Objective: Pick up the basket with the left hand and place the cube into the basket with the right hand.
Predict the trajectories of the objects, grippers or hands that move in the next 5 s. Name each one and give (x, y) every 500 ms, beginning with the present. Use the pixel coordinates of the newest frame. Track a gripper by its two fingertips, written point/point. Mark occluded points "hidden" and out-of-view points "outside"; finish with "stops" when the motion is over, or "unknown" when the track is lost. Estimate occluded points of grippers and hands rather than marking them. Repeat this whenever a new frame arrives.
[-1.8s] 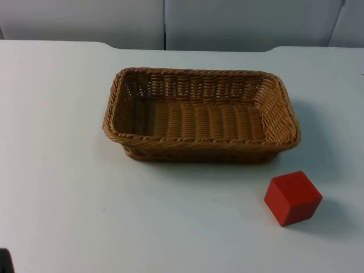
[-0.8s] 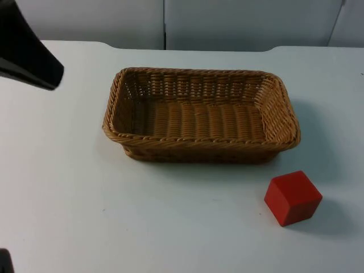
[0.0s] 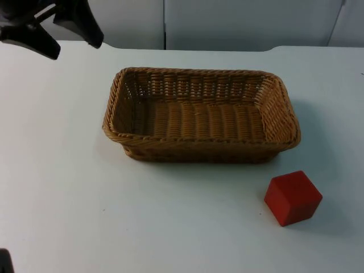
brown wicker basket: (201, 115) (201, 115) (198, 118) (195, 120) (185, 96) (187, 81) (210, 60) stops
left gripper: (56, 57)/(99, 46) (64, 90)/(110, 77) (91, 99)/(116, 93) (112, 103)/(120, 102) (101, 78)/(111, 76) (99, 65)/(110, 62) (112, 56)/(123, 52) stops

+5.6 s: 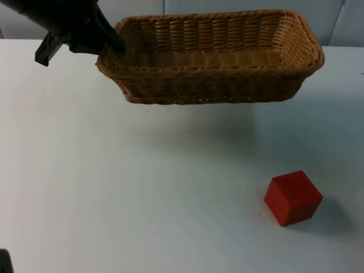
brown wicker basket: (211, 58) (211, 58) (210, 58) (209, 58) (209, 58) (204, 55) (197, 49) (190, 44) (183, 38) (180, 36) (180, 36)
red cube: (293, 198) (293, 198) (293, 198) (293, 198) (293, 198) (288, 198) (269, 181) (243, 152) (217, 123) (211, 84) (218, 37)
left gripper: (113, 55)/(123, 50) (113, 55)/(123, 50) (112, 54)/(123, 50) (112, 54)/(123, 49) (112, 54)/(123, 49) (110, 52)/(121, 47) (105, 47)/(116, 42) (100, 43)/(111, 38) (96, 39)/(106, 33) stops
right gripper: outside (280, 181)/(351, 169) (276, 184)/(348, 173) (270, 187)/(342, 176) (262, 205)/(331, 189) (262, 216)/(330, 196) (253, 198)/(315, 180) (233, 167)/(284, 153) (214, 136)/(254, 126) (210, 93)/(245, 86) (217, 41)/(250, 38)

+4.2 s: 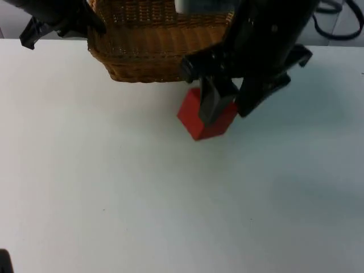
brown wicker basket: (180, 36) (180, 36) (180, 36) (180, 29) (181, 0) (181, 0) (181, 0) (180, 6) (174, 35) (172, 35) (164, 51)
red cube: (207, 112) (214, 65) (221, 19) (229, 0) hidden hidden hidden hidden hidden hidden hidden
left gripper: (94, 37)/(104, 31) (94, 37)/(104, 31) (94, 37)/(104, 31) (92, 30)/(103, 25) (85, 0)/(97, 0) (85, 0)/(97, 0) (85, 0)/(96, 0) (86, 6)/(97, 5) (90, 35)/(101, 30) (89, 39)/(99, 33) (87, 52)/(96, 46)
right gripper: (206, 123)/(242, 115) (213, 72)/(247, 67) (219, 21)/(252, 19) outside outside outside outside outside outside outside outside

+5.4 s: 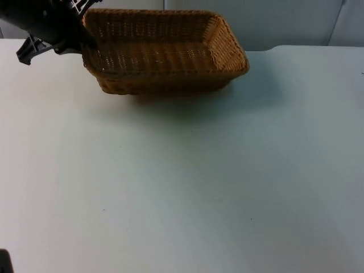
brown wicker basket: (164, 51) (164, 51) (163, 51) (163, 51) (162, 52) (162, 53) (162, 53) (162, 53) (161, 53) (161, 52) (166, 60)
red cube: hidden (209, 0) (212, 7) (203, 25) (195, 43) (187, 61) (187, 61) (187, 61) (187, 61) (187, 61) (193, 69)
right gripper: outside (203, 9)/(235, 2) (204, 20)/(235, 15) (198, 20)/(235, 16) (191, 20)/(235, 17) (184, 20)/(235, 18) outside outside outside outside outside

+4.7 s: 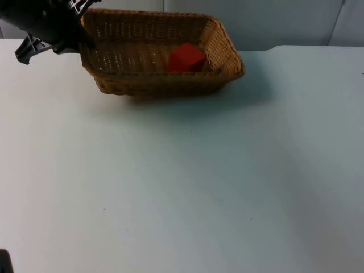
brown wicker basket: (161, 52) (170, 65) (180, 92) (188, 112) (192, 121) (192, 127) stops
red cube: (187, 61) (198, 75) (209, 102) (217, 123) (220, 133) (220, 142) stops
left gripper: (85, 52)/(94, 47) (93, 61)/(102, 56) (98, 79)/(108, 76) (103, 94)/(113, 92) (100, 100)/(121, 91) (93, 103)/(129, 86) outside outside outside outside outside

